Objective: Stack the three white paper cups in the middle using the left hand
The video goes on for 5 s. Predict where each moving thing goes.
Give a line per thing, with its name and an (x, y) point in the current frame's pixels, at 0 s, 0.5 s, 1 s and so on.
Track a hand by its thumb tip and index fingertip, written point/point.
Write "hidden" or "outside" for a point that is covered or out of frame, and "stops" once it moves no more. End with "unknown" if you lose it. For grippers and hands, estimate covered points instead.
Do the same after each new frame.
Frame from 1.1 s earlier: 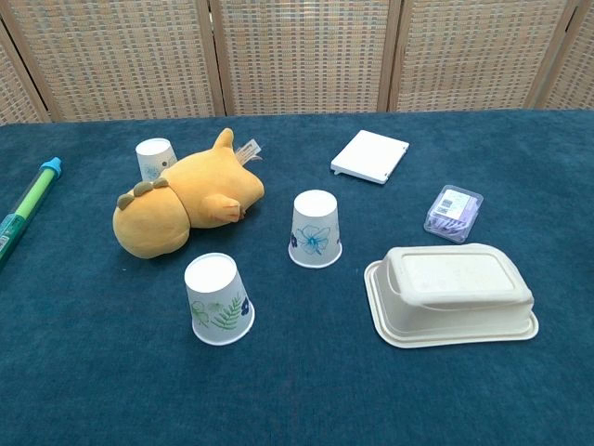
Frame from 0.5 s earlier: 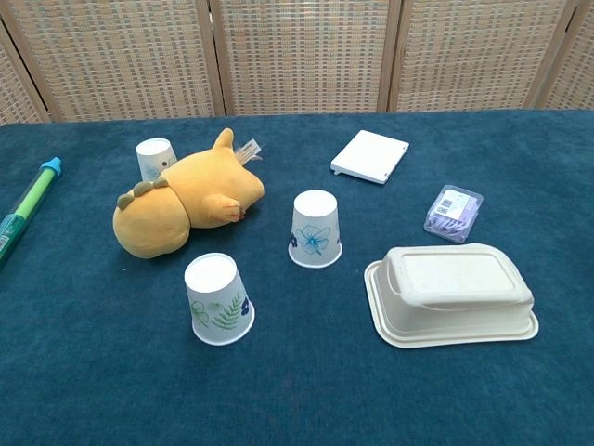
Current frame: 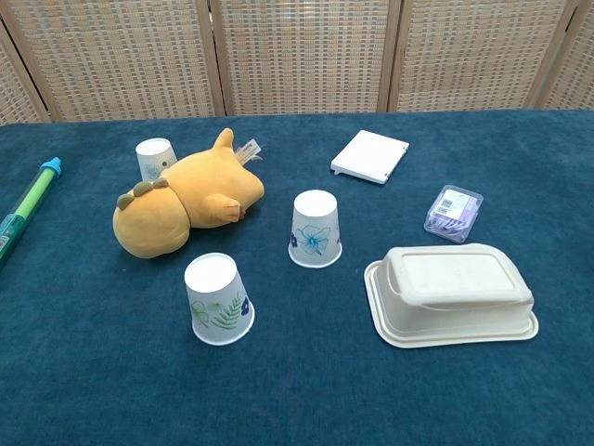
white paper cup with floral print: (159, 166) (159, 166) (159, 166) (159, 166) (160, 166) (163, 141) (200, 83) (296, 67) (313, 143) (312, 176) (314, 191)
five-fingered robot hand: outside (48, 157)/(72, 75) (113, 148)/(134, 98) (147, 166)/(165, 126) (155, 169)/(169, 139) (155, 143)/(170, 114) (187, 83)/(209, 51) (282, 67)/(312, 29) (302, 145)/(333, 111) (302, 179)/(333, 146) (300, 186)/(337, 147)

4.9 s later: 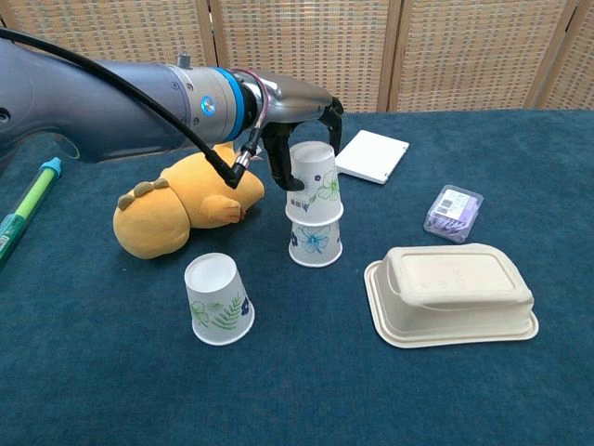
white paper cup with floral print: (314, 183) (316, 222) stops
white paper cup with fern print: (219, 299) (219, 299) (219, 299) (219, 299) (219, 299) (218, 300) (242, 248) (298, 177) (330, 166) (316, 173) (316, 216)
five-fingered robot hand: (302, 187)/(335, 154) (293, 182)/(346, 117) (200, 205)/(269, 140) (130, 259)/(202, 200) (165, 289)/(228, 237) (186, 301)/(234, 258) (215, 249)/(253, 206) (275, 177)/(303, 130) (312, 165)/(334, 121) (299, 173)/(324, 130) (287, 178)/(332, 111)

